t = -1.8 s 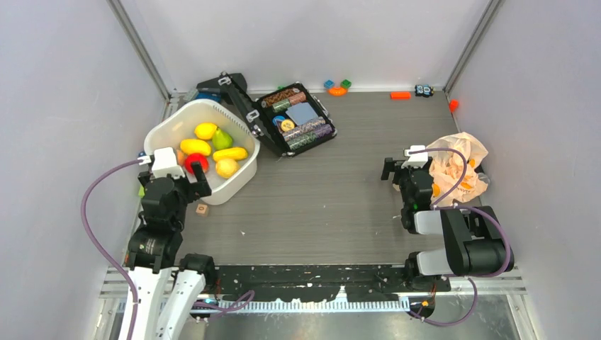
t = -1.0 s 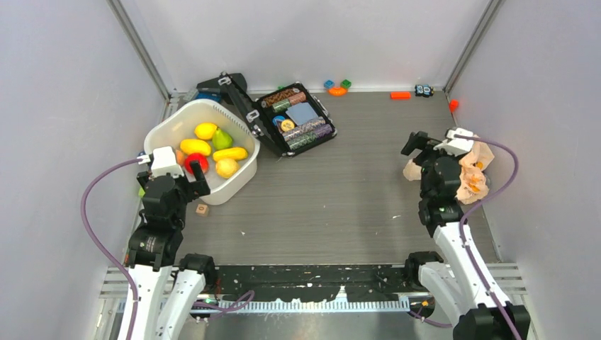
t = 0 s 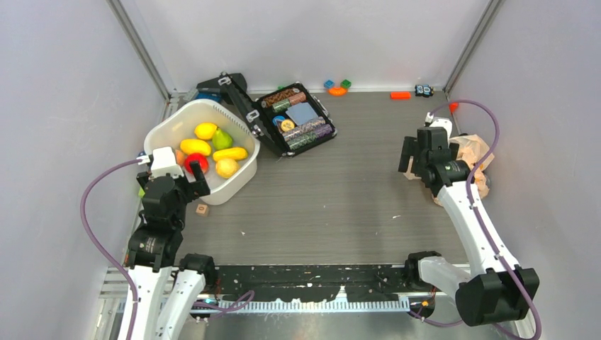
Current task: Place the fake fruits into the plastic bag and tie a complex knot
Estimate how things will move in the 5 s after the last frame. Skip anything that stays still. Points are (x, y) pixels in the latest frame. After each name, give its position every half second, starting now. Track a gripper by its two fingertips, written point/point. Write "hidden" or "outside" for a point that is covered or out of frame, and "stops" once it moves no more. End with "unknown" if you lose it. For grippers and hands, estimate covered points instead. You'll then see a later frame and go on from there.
peach plastic bag: (453, 169) (453, 169) (457, 166) (459, 164) (430, 162) (342, 181) (296, 209) (295, 217) stops
robot's left gripper: (168, 180)/(200, 172) (168, 180)/(200, 172) (168, 180)/(200, 172) (169, 180)/(202, 173) (171, 179)/(203, 173) (185, 175)/(217, 174) (222, 174)/(249, 184) (252, 179)/(273, 190) (248, 168)/(271, 177) stops
robot's right gripper: (409, 165)/(439, 170) (406, 170)/(435, 174) (407, 166)/(432, 169) (406, 164)/(425, 166) (407, 156)/(407, 156) (329, 171)/(329, 170) (311, 250)/(315, 233) (319, 230)/(336, 215) (309, 253)/(324, 249) (300, 247)/(316, 245) (295, 251)/(303, 249)

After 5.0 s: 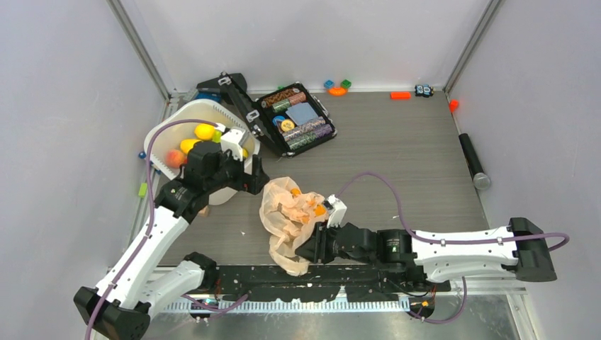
peach plastic bag: (294, 221) (288, 225) (295, 229) (304, 236) (311, 241) (311, 241) (310, 219) (309, 204) (308, 203) stops
robot's left gripper: (245, 169)/(269, 178) (243, 169)/(268, 179) (259, 184)/(281, 193) (271, 202)/(285, 208) (271, 209)/(281, 211) (257, 192)/(276, 200) (245, 174)/(267, 183) (263, 179)/(276, 190) (259, 183)/(271, 192) (259, 187)/(270, 195) (261, 191)/(261, 191)
robot's right gripper: (297, 250)/(301, 248) (293, 237)/(293, 236) (312, 254)/(316, 234) (316, 233)/(334, 213) (321, 233)/(343, 220) (324, 236)/(333, 230) (323, 198)/(323, 198) (328, 189)/(329, 188) stops

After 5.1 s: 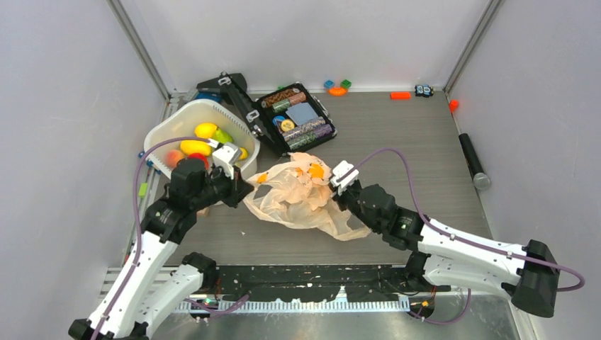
peach plastic bag: (302, 196) (295, 197) (288, 199) (288, 194) (294, 184) (300, 173) (312, 179) (325, 190) (330, 183) (326, 169) (325, 168)
robot's left gripper: (254, 186)/(254, 187) (253, 189)/(253, 189) (249, 187)/(250, 187) (248, 186)/(249, 187) (244, 183)/(245, 183) (214, 169)/(215, 169) (243, 160)/(243, 160) (257, 173)/(257, 173) (262, 176)/(263, 177) (272, 186)/(273, 186) (257, 180)/(257, 181)
robot's right gripper: (328, 182)/(329, 180) (311, 189)/(334, 170) (274, 209)/(292, 200) (269, 206)/(292, 200) (280, 193)/(304, 189) (305, 172)/(330, 171) (317, 180)/(342, 175) (312, 186)/(329, 181) (315, 183)/(329, 180) (318, 171)/(336, 169) (330, 171)/(356, 169)

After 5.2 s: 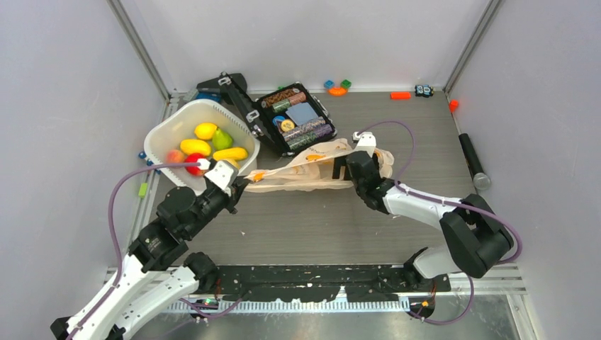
peach plastic bag: (325, 168) (321, 173) (317, 178) (312, 180) (309, 180) (309, 180) (309, 180) (311, 178) (329, 175) (339, 170) (328, 164)
robot's left gripper: (248, 176)/(248, 176) (251, 171)/(252, 172) (246, 169)/(247, 170) (239, 168)/(239, 168) (236, 168)/(237, 168) (236, 168)/(237, 168) (237, 168)/(237, 168) (238, 168)/(238, 168) (250, 152)/(267, 162) (253, 153)/(276, 177) (207, 140)/(236, 143)
robot's right gripper: (339, 164)/(365, 164) (323, 179)/(346, 172) (306, 202)/(323, 185) (343, 181)/(368, 172) (357, 200)/(381, 195) (358, 205)/(380, 204) (360, 201)/(376, 200) (366, 195)/(373, 195) (381, 175)/(381, 175) (394, 170)/(394, 170) (381, 169)/(382, 169)

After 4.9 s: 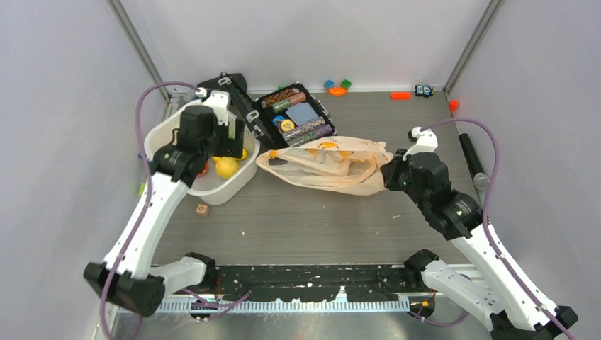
red fake apple: (196, 164) (196, 164) (196, 164) (196, 164) (196, 164) (190, 155) (205, 151) (255, 150) (316, 174) (339, 174) (344, 167)
robot's left gripper: (210, 138)/(241, 142) (188, 141)/(213, 140) (184, 154)/(208, 152) (183, 161)/(209, 160) (186, 160)/(206, 160) (178, 151)/(200, 150) (194, 139)/(218, 141) (236, 138)/(260, 148) (315, 166)/(332, 180) (327, 159)/(345, 171) (333, 157)/(352, 166)
robot's right gripper: (383, 168)/(384, 168) (378, 166)/(379, 166) (377, 164)/(378, 164) (377, 163)/(378, 163) (378, 163)/(379, 163) (378, 164)/(379, 164) (379, 163)/(379, 163) (376, 164)/(376, 164) (374, 165)/(375, 165) stops

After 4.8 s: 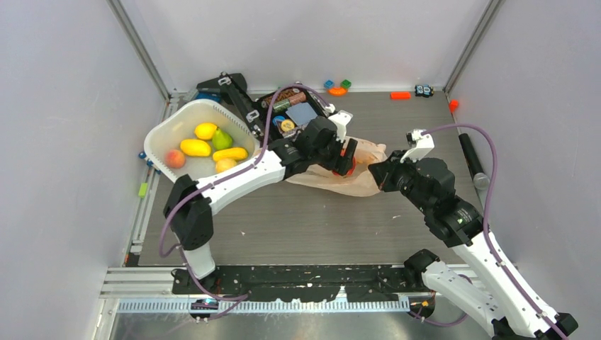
red fake apple: (345, 166) (344, 169) (346, 173) (347, 176) (347, 176) (347, 176) (348, 177) stops
robot's left gripper: (332, 155)/(352, 165) (330, 156)/(355, 167) (328, 154)/(353, 167) (296, 143)/(323, 159) (230, 145)/(261, 153) (200, 148)/(229, 146) (201, 138)/(225, 133) (203, 135)/(222, 130) (208, 137)/(225, 132) (213, 135)/(227, 131) (216, 135)/(224, 132)

